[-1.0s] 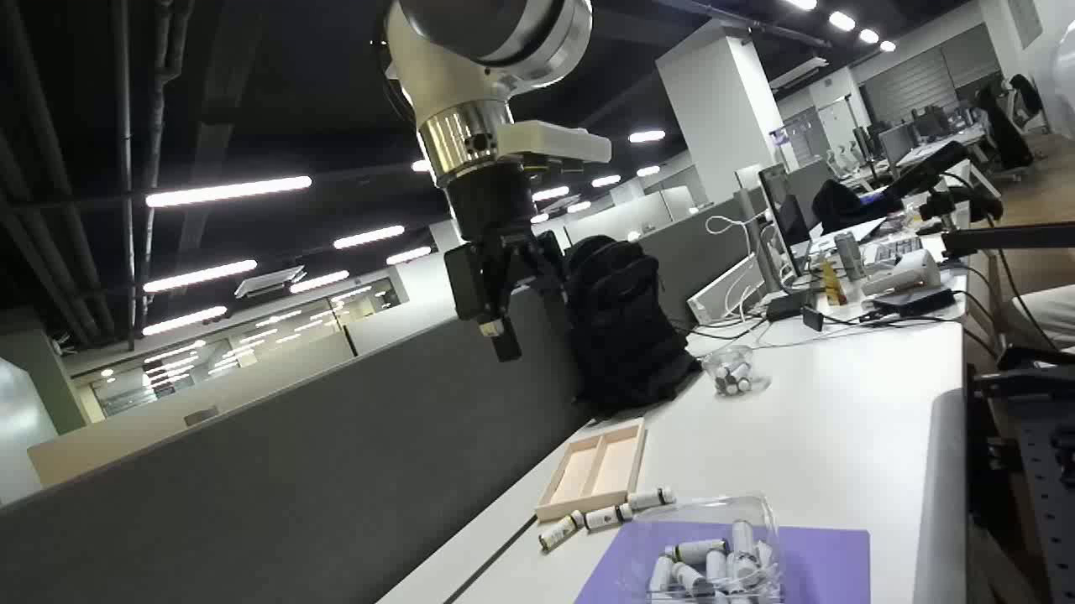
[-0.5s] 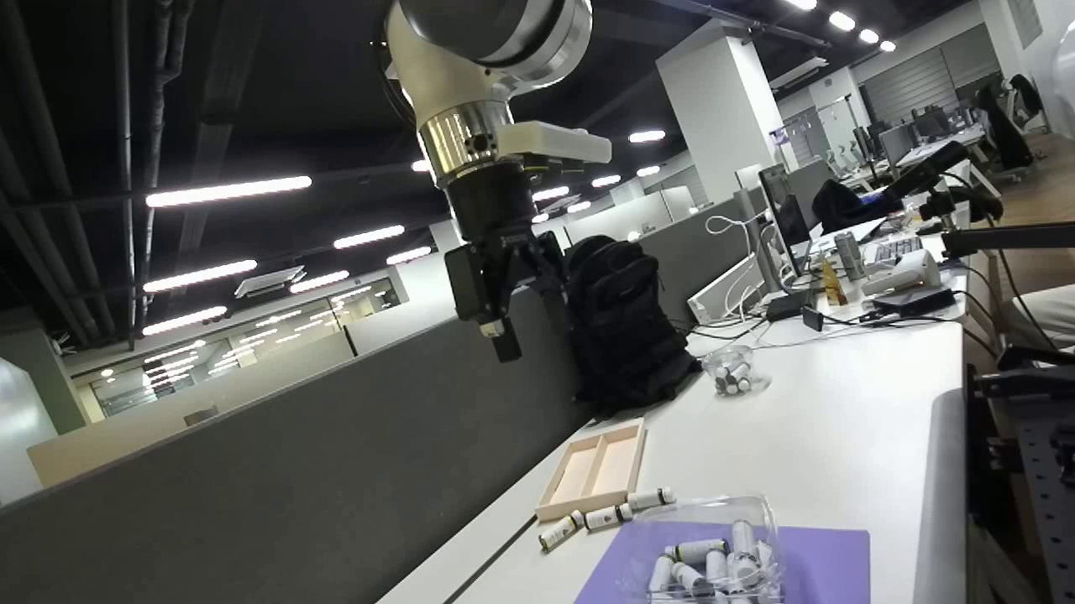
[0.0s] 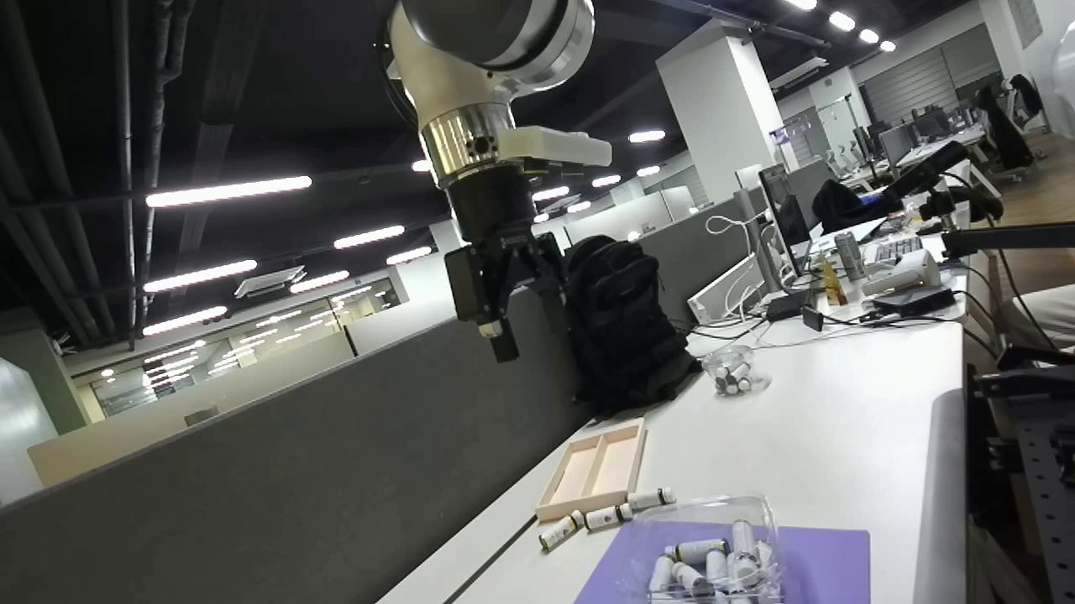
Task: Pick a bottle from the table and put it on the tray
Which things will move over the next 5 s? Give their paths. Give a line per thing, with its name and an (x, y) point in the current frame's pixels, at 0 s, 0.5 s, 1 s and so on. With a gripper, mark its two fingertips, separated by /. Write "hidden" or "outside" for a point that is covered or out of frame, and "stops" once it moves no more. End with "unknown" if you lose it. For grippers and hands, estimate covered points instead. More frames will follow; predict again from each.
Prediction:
small white bottle: (652, 498) (652, 498) (652, 498) (652, 498) (652, 498) (652, 498) (652, 498) (652, 498) (649, 495) (629, 483) (614, 450)
gripper: (557, 332)/(510, 358) (574, 341)/(531, 363) (633, 366)/(598, 391) (646, 386)/(614, 413) (656, 378)/(635, 409) (660, 409)/(646, 441) (659, 446)/(650, 478) (658, 466)/(652, 494) (655, 486)/(653, 498) (640, 485)/(639, 493) (615, 444)/(613, 452)

